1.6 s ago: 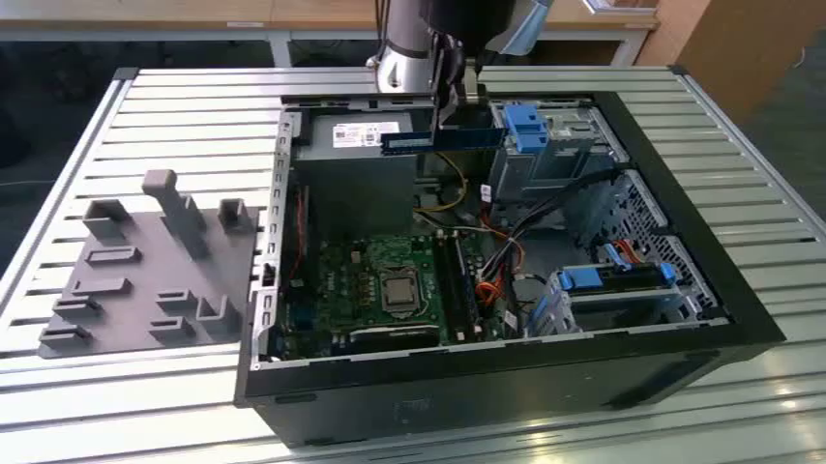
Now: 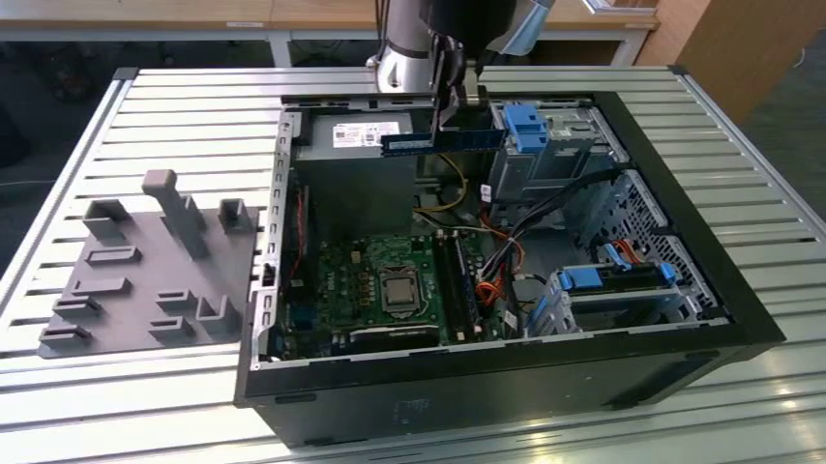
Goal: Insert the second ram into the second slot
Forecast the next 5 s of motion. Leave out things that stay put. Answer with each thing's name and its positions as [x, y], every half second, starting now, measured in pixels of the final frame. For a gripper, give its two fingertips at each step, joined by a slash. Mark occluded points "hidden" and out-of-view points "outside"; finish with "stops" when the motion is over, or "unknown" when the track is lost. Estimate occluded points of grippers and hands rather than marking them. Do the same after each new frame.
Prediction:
blue RAM stick: [443, 142] [443, 145] [444, 148] [445, 150] [445, 152] [446, 154] [447, 155] [447, 159] [448, 162] [449, 166] [451, 173]
gripper: [443, 141]/[444, 143] [443, 141]/[444, 144] [444, 147]/[445, 149] [445, 150]/[446, 152] [445, 151]/[446, 154] [446, 153]/[446, 155] [446, 153]/[447, 156] [447, 157]/[447, 159] [447, 160]/[448, 163] [449, 165]/[450, 168] [451, 172]/[451, 175]

